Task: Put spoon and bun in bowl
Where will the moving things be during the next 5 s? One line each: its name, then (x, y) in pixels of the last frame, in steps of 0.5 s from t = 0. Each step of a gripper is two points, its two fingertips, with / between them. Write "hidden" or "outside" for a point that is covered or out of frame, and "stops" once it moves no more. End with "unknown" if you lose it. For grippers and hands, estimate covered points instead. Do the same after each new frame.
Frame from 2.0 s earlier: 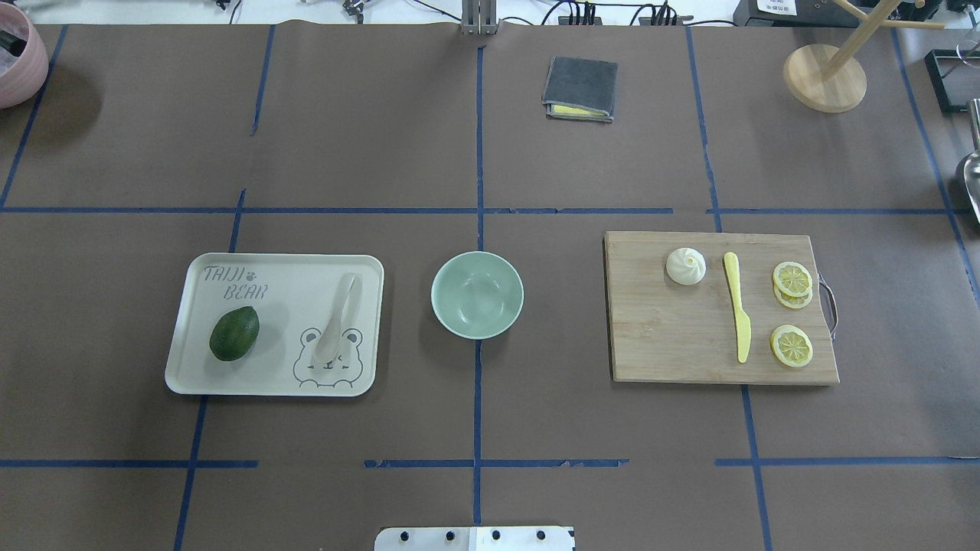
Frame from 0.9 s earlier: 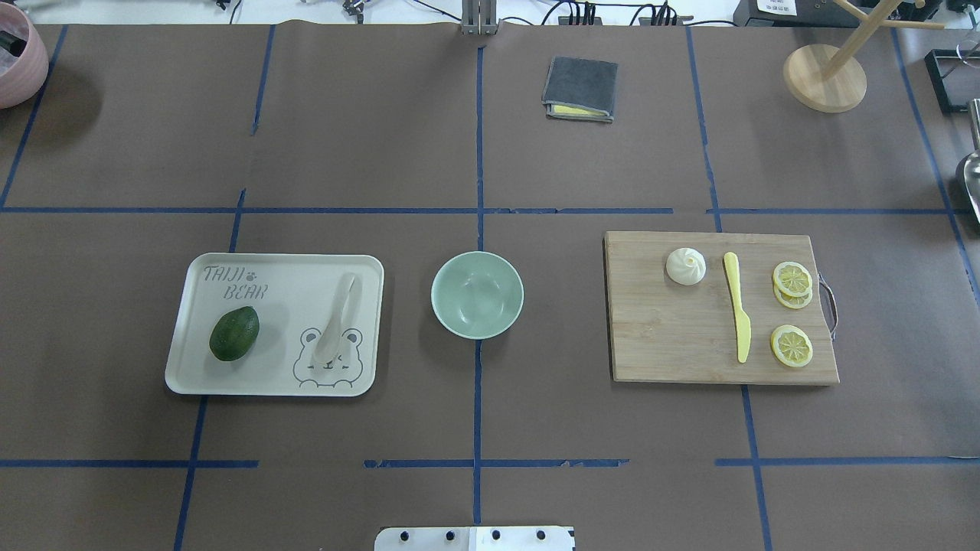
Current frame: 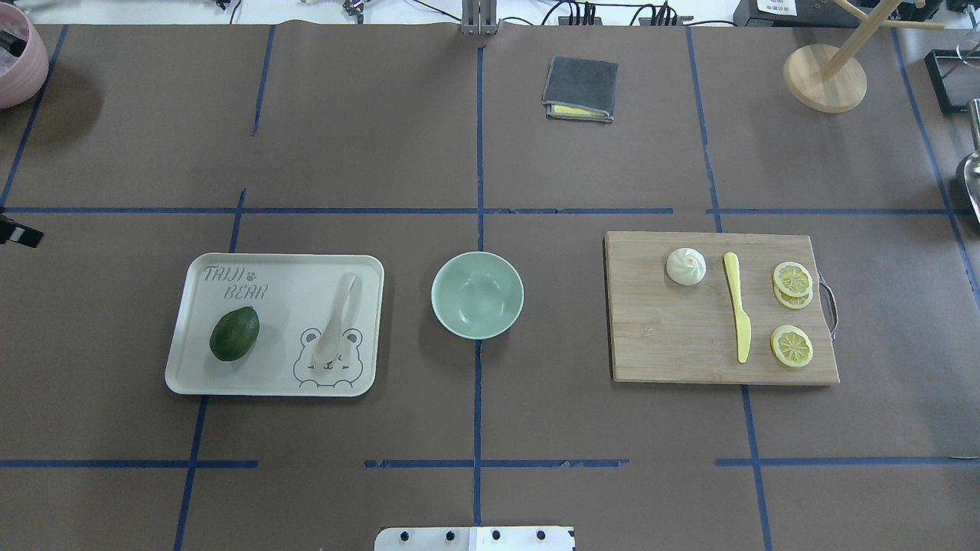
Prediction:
white ceramic spoon: (334, 323) (334, 323) (334, 323) (334, 323) (334, 323) (334, 323) (334, 323) (348, 317) (364, 310) (406, 296) (481, 274)
robot's left gripper: (4, 216)/(38, 240) (135, 231)/(174, 253) (243, 252)/(290, 268) (293, 272)/(335, 287) (316, 294)/(354, 309) (328, 301)/(352, 310) (330, 301)/(351, 310) (333, 302)/(350, 309) (344, 302)/(352, 305) (419, 274)/(428, 276) (490, 250)/(499, 252)

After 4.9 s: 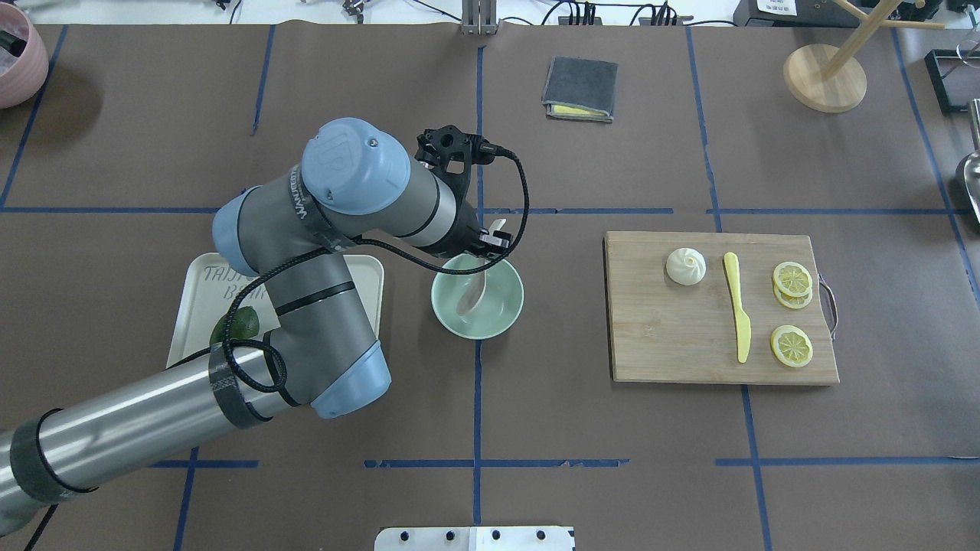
white steamed bun: (686, 266) (686, 266) (686, 266) (686, 266) (686, 266) (686, 266) (686, 266) (682, 265) (640, 263) (594, 263) (505, 279)
robot's left gripper: (483, 252)/(492, 254) (494, 256)/(505, 258) (461, 246)/(485, 252) (372, 193)/(406, 205) (327, 188)/(361, 202) (325, 187)/(359, 202) (325, 187)/(360, 202) (325, 186)/(360, 201) (321, 184)/(358, 200) (296, 186)/(334, 202) (291, 186)/(330, 203)
robot's right gripper: outside outside (937, 256)/outside (755, 234)/(810, 245) (671, 253)/(727, 259) (657, 263)/(708, 266) (660, 260)/(704, 263) (679, 256)/(693, 257) (677, 245)/(686, 246) (590, 253)/(601, 256) (497, 267)/(515, 275)

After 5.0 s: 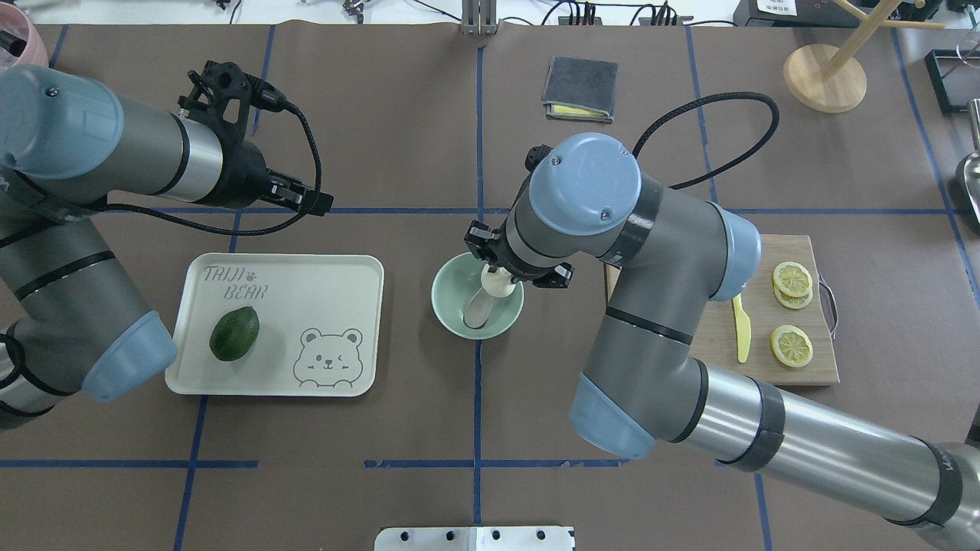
white steamed bun: (498, 280) (469, 320) stops
robot's left gripper: (291, 186)/(330, 203) (291, 185)/(331, 202) (261, 193)/(301, 212) (107, 151)/(153, 186) outside outside outside outside outside outside outside
robot's right gripper: (494, 267)/(512, 275) (464, 266)/(505, 285) (526, 246)/(583, 267) (710, 187)/(767, 194) (915, 166)/(974, 157) outside outside outside outside outside outside

